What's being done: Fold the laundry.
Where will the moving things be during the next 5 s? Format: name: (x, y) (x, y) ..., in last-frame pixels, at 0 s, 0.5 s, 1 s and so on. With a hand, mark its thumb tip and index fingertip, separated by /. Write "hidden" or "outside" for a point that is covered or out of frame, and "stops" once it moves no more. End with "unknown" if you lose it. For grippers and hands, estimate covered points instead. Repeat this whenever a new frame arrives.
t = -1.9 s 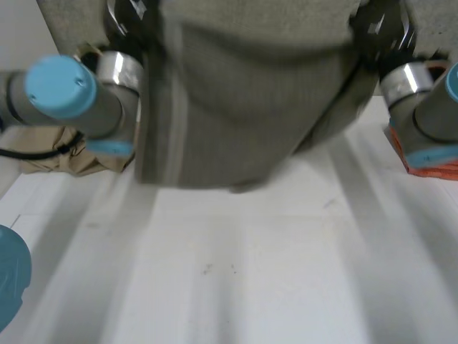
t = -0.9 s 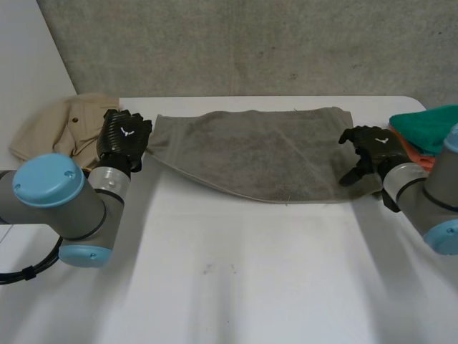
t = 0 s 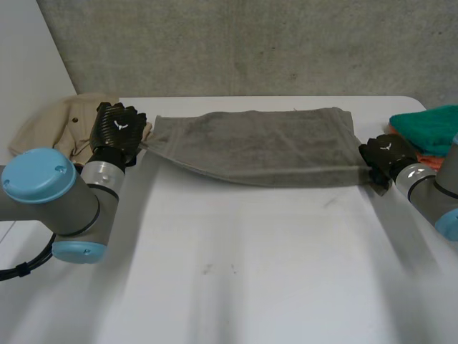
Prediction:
grey towel: (261, 148) (267, 170) (273, 191) (275, 192) (275, 188) (307, 192) (283, 195) (265, 195) (262, 196) (262, 196) (268, 199)
left robot hand: (138, 148)/(144, 128) (137, 154)/(143, 136) (136, 159)/(141, 144) (146, 174)/(154, 140) (159, 190)/(170, 133) (158, 193)/(169, 128) (132, 182)/(140, 112) (166, 176)/(180, 102) (226, 209)/(248, 145) (204, 203)/(216, 148) (180, 207)/(190, 143)
right robot hand: (374, 177)/(364, 157) (378, 175)/(367, 156) (382, 172)/(371, 156) (391, 193)/(375, 163) (400, 220)/(380, 173) outside (259, 171)/(243, 149) (262, 187)/(230, 139) (304, 224)/(280, 173) (322, 220)/(306, 189) (291, 187)/(277, 165)

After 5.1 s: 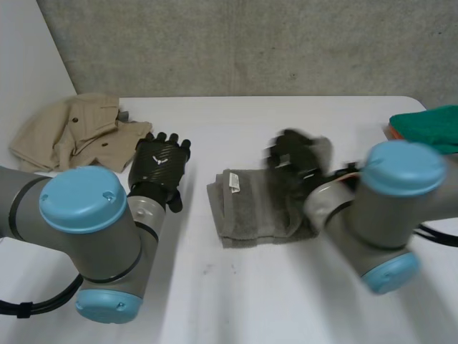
grey towel: (269, 199) (261, 203) (255, 204) (252, 204) (249, 201) (247, 186) (318, 142) (399, 121) (433, 122) stops
left robot hand: (177, 209)/(187, 142) (221, 189)/(233, 120) (236, 185)/(259, 114) (232, 191)/(270, 119) (229, 196)/(278, 123) (228, 195)/(278, 122) (228, 193)/(277, 120) (229, 196)/(277, 123) (228, 198)/(274, 125) (207, 179)/(247, 105) (104, 98)/(111, 27)
right robot hand: (283, 179)/(269, 159) (285, 187)/(273, 138) (281, 204)/(265, 144) (273, 227)/(251, 170) (266, 241)/(239, 186) (256, 211)/(237, 181) (335, 143)/(321, 115) outside outside outside (370, 107)/(353, 34)

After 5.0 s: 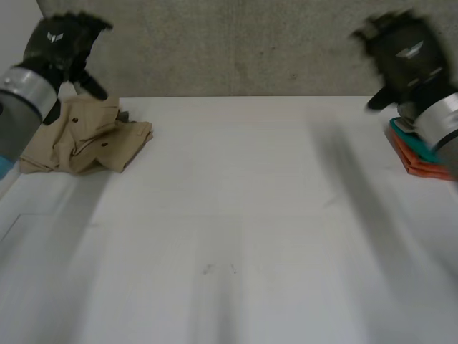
khaki shorts: (79, 136) (80, 135) (86, 130) (140, 175) (193, 219) (209, 228) (225, 238) (231, 166) (237, 95) (239, 80) (245, 167)
left robot hand: (104, 98)/(111, 27) (91, 161)/(97, 123) (100, 133)/(110, 110) (101, 167)/(109, 122) (101, 201)/(108, 134) (111, 202)/(118, 159) (120, 203)/(128, 183) outside outside (142, 102)/(145, 85) (140, 211)/(149, 188)
right robot hand: (370, 107)/(353, 34) (339, 201)/(311, 140) (346, 206)/(320, 145) (321, 197)/(293, 137) (296, 188)/(266, 130) (310, 236)/(269, 181) (324, 285)/(273, 233) (323, 169)/(291, 133) (322, 53)/(308, 33) (321, 94)/(310, 74) (330, 221)/(312, 200)

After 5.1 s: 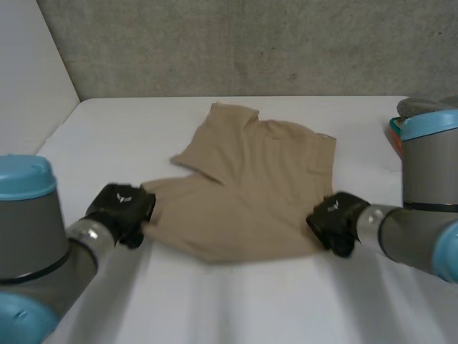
khaki shorts: (247, 188) (236, 210) (246, 220) (255, 231) (265, 242) (261, 222) (254, 214) (254, 216) (254, 215) (265, 209) (265, 207)
left robot hand: (140, 238)/(150, 214) (144, 235)/(167, 193) (147, 253)/(170, 214) (150, 272)/(173, 234) (152, 290)/(177, 254) (171, 219)/(182, 192) (162, 209)/(172, 183) (155, 233)/(172, 171) (157, 241)/(179, 171) (182, 224)/(194, 197) (191, 217)/(204, 187)
right robot hand: (333, 249)/(312, 228) (356, 272)/(322, 219) (361, 274)/(328, 229) (366, 276)/(333, 239) (371, 278)/(339, 249) (361, 245)/(330, 199) (368, 269)/(333, 204) (346, 243)/(329, 217) (348, 239)/(331, 213) (348, 233)/(332, 204) (346, 220)/(328, 193)

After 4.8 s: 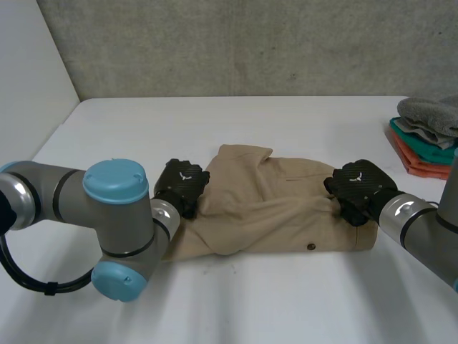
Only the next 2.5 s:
khaki shorts: (266, 205) (262, 211) (265, 158) (256, 83) (255, 138) (257, 218)
left robot hand: (193, 214)/(204, 188) (188, 223)/(205, 187) (184, 117)/(191, 92) (154, 73)/(158, 48) (157, 163)/(166, 138) (168, 275)/(182, 252)
right robot hand: (346, 217)/(329, 190) (345, 226)/(326, 199) (344, 138)/(326, 110) (346, 76)/(331, 40) (352, 167)/(330, 132) (358, 286)/(328, 253)

